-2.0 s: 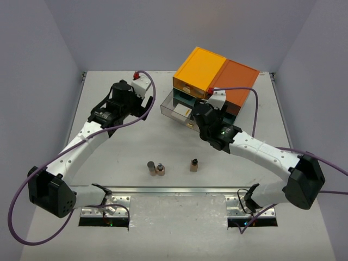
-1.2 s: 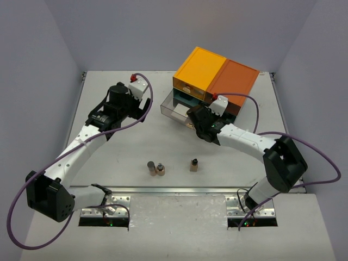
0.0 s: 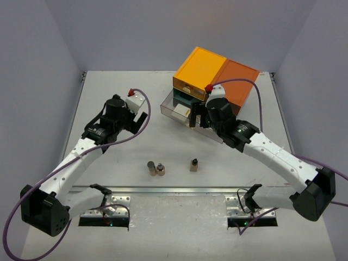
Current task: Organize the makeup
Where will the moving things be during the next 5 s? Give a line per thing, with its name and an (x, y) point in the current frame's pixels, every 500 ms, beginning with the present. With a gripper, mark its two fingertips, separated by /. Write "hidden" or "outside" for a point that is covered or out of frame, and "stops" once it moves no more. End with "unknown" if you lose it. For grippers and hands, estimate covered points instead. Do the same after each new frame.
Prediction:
clear middle drawer: (197, 116) (197, 116) (197, 116) (197, 116) (198, 114) (202, 109) (205, 106) stops
white packet with yellow stripe: (182, 112) (182, 112) (182, 112) (182, 112) (183, 109) (186, 104) (188, 100) stops
robot's left gripper: (121, 109)/(138, 122) (111, 129)/(128, 139) (107, 129)/(125, 138) (110, 133)/(127, 142) (111, 134)/(128, 144) stops
robot's right gripper: (190, 116)/(208, 113) (186, 140)/(202, 133) (186, 145)/(199, 139) (186, 136)/(200, 133) (183, 127)/(198, 126) (186, 115)/(200, 115) (190, 109)/(205, 110) (191, 107)/(206, 109) (189, 114)/(205, 120) (196, 116)/(209, 124) (195, 112)/(206, 119)

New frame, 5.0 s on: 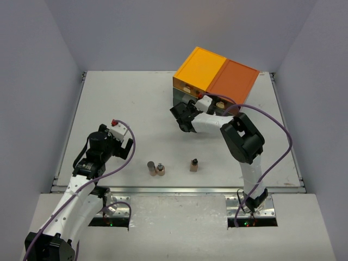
clear bottom drawer: (203, 115) (203, 115) (201, 118) (200, 121) (199, 123) (198, 125) (197, 127) stops
robot's left gripper: (112, 135)/(129, 146) (112, 135)/(129, 146) (112, 135)/(129, 146) (112, 135)/(129, 146) (112, 135)/(129, 146) (113, 135)/(130, 146) (120, 123)/(134, 139) (142, 144)/(145, 165) (150, 150)/(150, 171) (153, 156)/(152, 175) (156, 160)/(155, 174)
robot's right gripper: (195, 112)/(206, 119) (198, 113)/(205, 118) (199, 114)/(204, 117) (194, 122)/(199, 125) (189, 133)/(194, 136) (187, 134)/(194, 136) (174, 133)/(190, 135) (176, 132)/(195, 131) (180, 133)/(199, 133) (188, 135)/(207, 135) (190, 135)/(208, 136)

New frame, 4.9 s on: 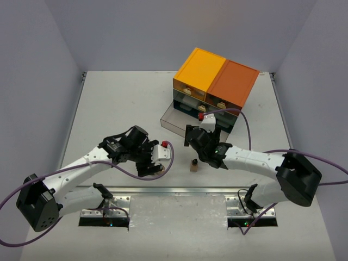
slim foundation tube with gray cap: (152, 168) (151, 156) (151, 144) (154, 129) (157, 133) (157, 133) hidden hidden hidden hidden hidden
robot's left gripper: (155, 160)/(155, 174) (155, 163)/(155, 168) (152, 146)/(153, 151) (153, 125)/(156, 130) (157, 128)/(159, 133) (156, 128)/(159, 133) (137, 111)/(153, 128) (125, 119)/(141, 132) (118, 131)/(134, 143) (117, 136)/(132, 147) (114, 139)/(130, 149)
robot's right gripper: (189, 135)/(208, 136) (191, 135)/(210, 136) (186, 139)/(205, 135) (172, 153)/(180, 133) (154, 146)/(161, 124) (150, 135)/(152, 129) (171, 128)/(174, 124) (188, 118)/(192, 114) (189, 122)/(193, 116) (185, 126)/(192, 115) (188, 145)/(206, 137)

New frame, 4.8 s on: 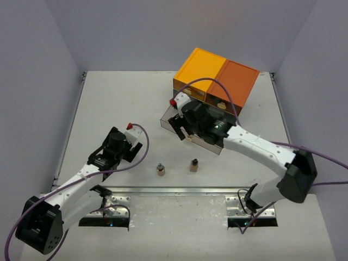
slim foundation tube with gray cap: hidden (191, 114) (181, 129) (181, 130) (181, 130) (181, 130) (181, 130) (181, 130) hidden (181, 130) (181, 130)
square foundation bottle with black cap: (194, 165) (194, 165) hidden (192, 162) hidden (207, 133) (204, 133) (201, 133) hidden (200, 133) (200, 133)
robot's right gripper: (179, 129)/(194, 117) (193, 157)/(210, 152) (191, 164)/(204, 161) (192, 164)/(197, 162) (184, 117)/(189, 114) (202, 134)/(206, 129) (205, 137)/(210, 129) (200, 135)/(208, 123) (180, 133)/(190, 119) (170, 180)/(172, 164) (159, 177)/(162, 162)

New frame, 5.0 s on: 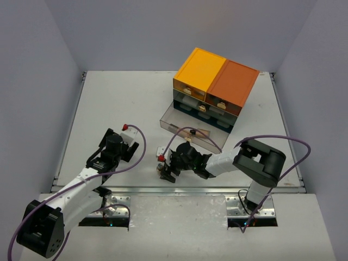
clear bottom drawer: (196, 128) (196, 128) (196, 128) (196, 128) (196, 128) (196, 128) (196, 128) (196, 128) (197, 126) (200, 120) (203, 116)
slim foundation tube with gray cap: (181, 130) (181, 130) (181, 130) (181, 130) (181, 130) (181, 130) (181, 130) (181, 130) (181, 129) (186, 119) (192, 113)
round foundation bottle with pump: (160, 170) hidden hidden hidden hidden hidden hidden (190, 126) (192, 124) hidden hidden
robot's right gripper: (160, 177)/(163, 163) (157, 171)/(159, 165) (170, 124)/(175, 119) (200, 122)/(203, 117) (196, 123)/(199, 115) (197, 123)/(201, 113) (190, 128)/(199, 122) (184, 150)/(193, 150) (189, 139)/(198, 142) (196, 127)/(203, 130) (199, 118)/(206, 123)

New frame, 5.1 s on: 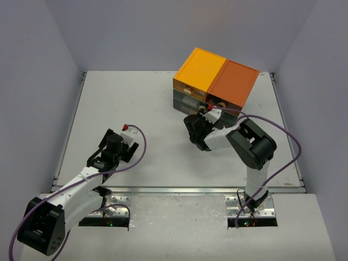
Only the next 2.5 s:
robot's right gripper: (200, 116)/(207, 121) (202, 117)/(210, 123) (195, 132)/(206, 133) (210, 151)/(229, 147) (248, 151)/(266, 161) (247, 150)/(263, 161)

